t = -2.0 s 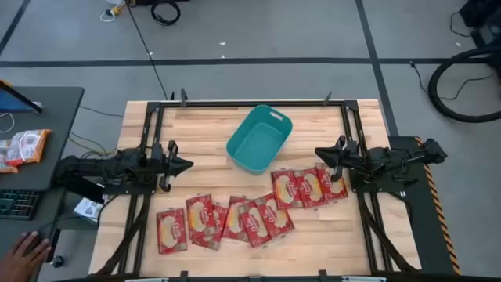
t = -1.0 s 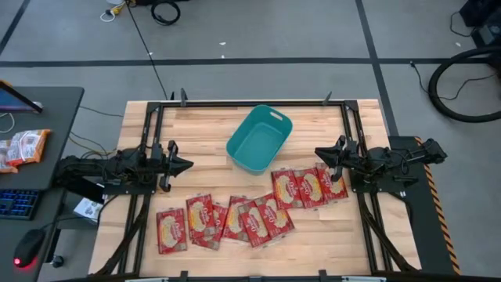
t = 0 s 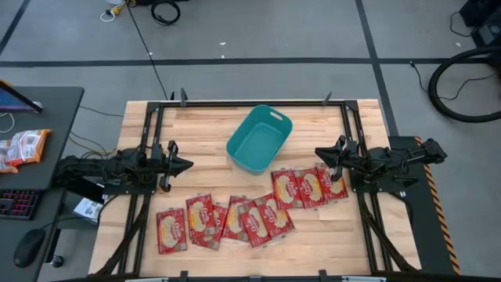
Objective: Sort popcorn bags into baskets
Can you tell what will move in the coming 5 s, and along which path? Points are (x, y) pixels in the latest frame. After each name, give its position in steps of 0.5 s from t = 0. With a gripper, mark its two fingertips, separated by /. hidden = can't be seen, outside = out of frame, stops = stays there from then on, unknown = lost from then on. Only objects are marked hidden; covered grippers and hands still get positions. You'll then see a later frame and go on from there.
robot's left gripper: (193, 163)/(193, 164) (193, 163)/(193, 164) (187, 161)/(187, 162) (199, 172)/(199, 173) (212, 177)/(211, 181) (222, 186)/(221, 194) (232, 201)/(229, 209) (243, 211)/(238, 219) (247, 220)/(241, 224) (250, 218)/(244, 222) (249, 217)/(248, 217)
robot's right gripper: (315, 151)/(315, 148) (315, 151)/(315, 148) (322, 149)/(322, 146) (318, 149)/(318, 146) (306, 154)/(306, 151) (298, 157)/(298, 154) (288, 161)/(288, 158) (288, 163)/(289, 160) stops

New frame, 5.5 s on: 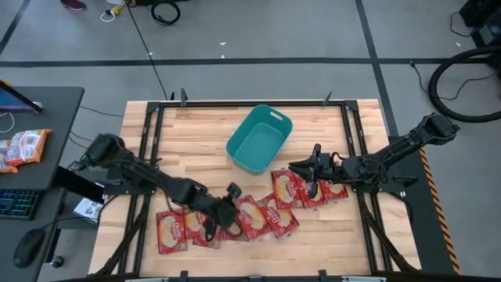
red popcorn bag: (251, 218) (260, 171) (264, 141) (258, 130) (253, 130) (255, 141) stops
robot's left gripper: (240, 212)/(239, 213) (249, 174)/(250, 176) (256, 150)/(257, 151) (250, 136)/(250, 137) (246, 131)/(250, 134) (261, 158)/(260, 166) (245, 197)/(240, 203) (251, 202)/(247, 209) (264, 210)/(260, 216) (270, 220)/(266, 225) (272, 219)/(268, 223)

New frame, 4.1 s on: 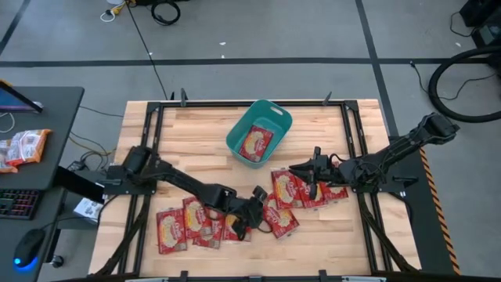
red popcorn bag: (277, 216) (277, 216) (277, 216) (277, 216) (277, 216) (277, 214) (274, 214) (269, 193) (263, 154) (255, 129) (255, 128)
robot's left gripper: (266, 212)/(262, 219) (271, 220)/(267, 225) (272, 217)/(268, 222) (275, 219)/(270, 224) (273, 217)/(268, 222) (272, 213)/(268, 217) (267, 217)/(266, 217) (258, 202)/(258, 203) (256, 157)/(256, 158) (252, 129)/(253, 130) (252, 126)/(255, 130)

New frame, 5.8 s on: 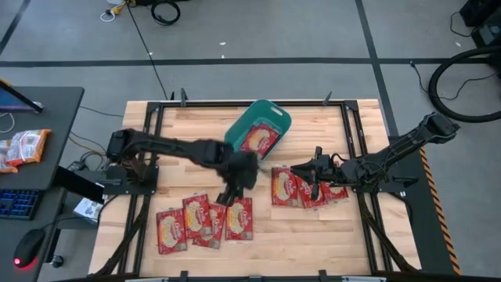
red popcorn bag: (197, 216) (197, 216) (197, 216) (197, 216) (197, 216) (196, 215) (204, 212) (225, 197) (237, 180) (253, 151) (261, 130)
robot's left gripper: (247, 189)/(244, 197) (228, 210)/(224, 217) (215, 225)/(214, 234) (209, 230)/(211, 239) (204, 231)/(208, 242) (202, 230)/(205, 236) (208, 224)/(208, 225) (217, 194)/(217, 194) (230, 175)/(230, 175) (249, 148)/(249, 148) (256, 112)/(256, 112)
robot's right gripper: (290, 170)/(291, 167) (290, 170)/(291, 167) (290, 162)/(291, 159) (289, 151)/(290, 148) (287, 152)/(287, 149) (286, 153)/(287, 150) (286, 155)/(287, 152) (286, 164)/(286, 160) (287, 172)/(287, 169) (287, 174)/(287, 171) (288, 177)/(288, 174)

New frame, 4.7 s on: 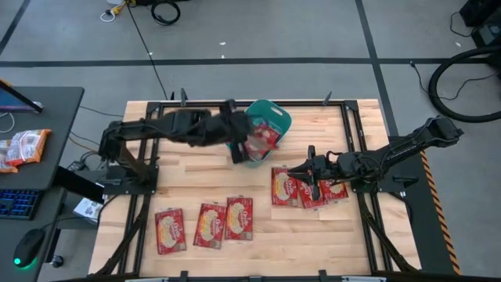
red popcorn bag: (259, 139) (261, 123) (261, 115) (257, 125) (253, 135) stops
robot's left gripper: (253, 129)/(253, 129) (259, 107)/(259, 107) (261, 101)/(261, 101) (251, 129)/(251, 129) (247, 143)/(246, 151) (228, 178)/(228, 187) (215, 207)/(218, 215) (193, 228)/(199, 234) (177, 254)/(184, 260) (166, 250)/(174, 260) (163, 250)/(167, 259)
robot's right gripper: (287, 175)/(287, 172) (288, 179)/(288, 175) (289, 179)/(288, 176) (289, 179)/(288, 176) (289, 179)/(288, 176) (289, 179)/(288, 176) (288, 176)/(288, 173) (290, 154)/(290, 150) (291, 142)/(292, 139) stops

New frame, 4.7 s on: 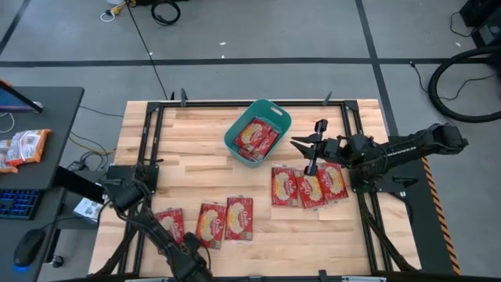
red popcorn bag: (171, 231) (170, 231) (175, 224) (193, 210) (219, 190) (253, 167) (266, 143) (256, 135) stops
robot's left gripper: (165, 251)/(172, 261) (163, 252)/(166, 257) (168, 246)/(168, 246) (187, 215)/(187, 215) (209, 188)/(209, 188) (242, 168)/(242, 168) (256, 132)/(256, 132) (258, 116)/(258, 116) (246, 126)/(246, 127) (241, 130)/(239, 136) (238, 165)/(238, 173)
robot's right gripper: (291, 141)/(292, 137) (290, 144)/(291, 140) (289, 144)/(290, 141) (287, 148)/(288, 144) (285, 157)/(285, 154) (286, 174)/(286, 171) (291, 189)/(290, 186) (292, 190)/(292, 187) (292, 190)/(291, 187) (292, 190)/(291, 187) (290, 183)/(289, 180)

